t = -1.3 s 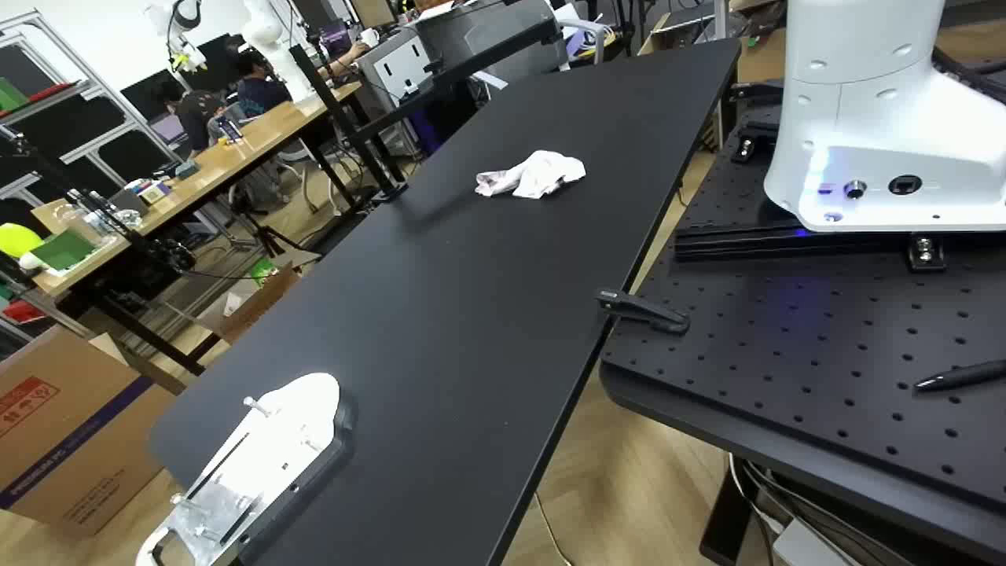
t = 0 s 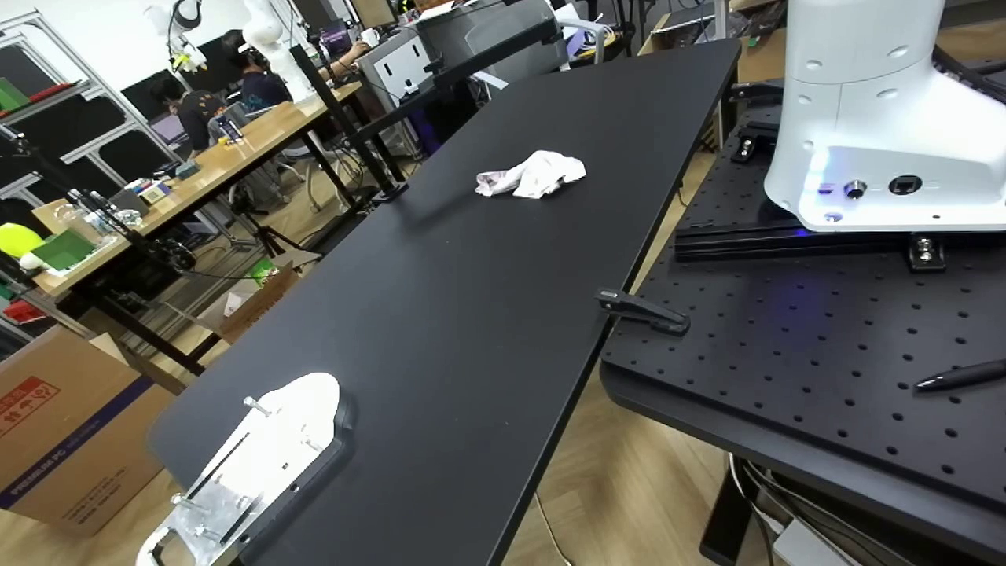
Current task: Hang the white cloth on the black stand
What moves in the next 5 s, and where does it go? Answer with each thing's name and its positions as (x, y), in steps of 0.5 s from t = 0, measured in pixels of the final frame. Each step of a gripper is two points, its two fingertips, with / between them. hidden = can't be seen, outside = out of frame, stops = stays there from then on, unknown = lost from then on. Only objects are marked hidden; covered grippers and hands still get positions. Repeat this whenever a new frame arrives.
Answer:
black robot gripper: outside outside (470, 27)/(505, 2) (488, 52)/(515, 23) (523, 97)/(547, 68) (532, 105)/(553, 74) (553, 135)/(569, 107) (555, 156)/(566, 130) (548, 168)/(555, 147) (545, 171)/(549, 156) (540, 160)/(543, 152)

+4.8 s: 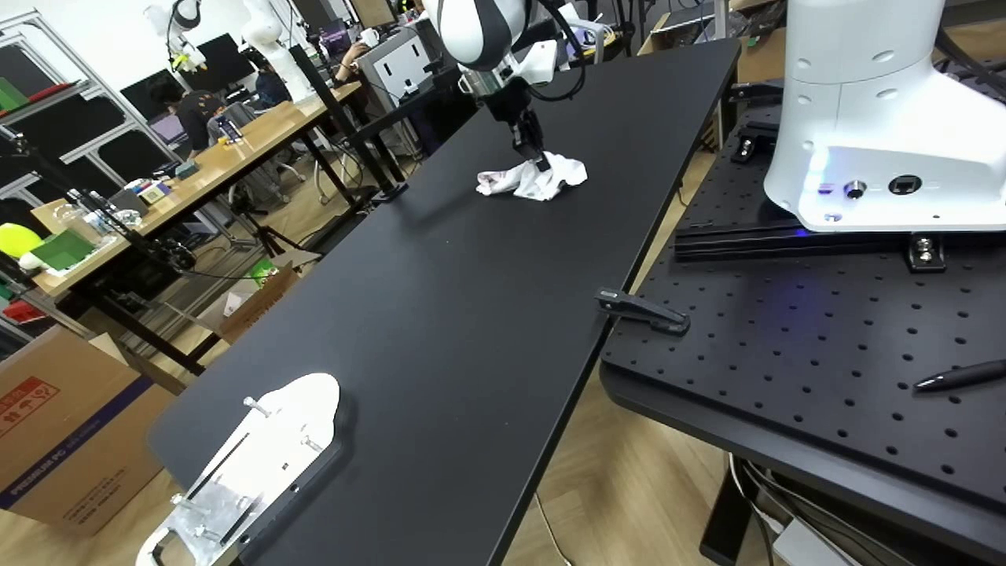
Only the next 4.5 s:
white cloth: (534, 176) (534, 151) (513, 90) (496, 25) (510, 7) (539, 18) (541, 33) (544, 47) stops
black robot gripper: (544, 170)/(547, 160) (527, 132)/(531, 124) (497, 59)/(500, 52) (476, 5)/(479, 0) outside outside outside (524, 14)/(529, 5) (513, 29)/(537, 3) (483, 20)/(514, 0)

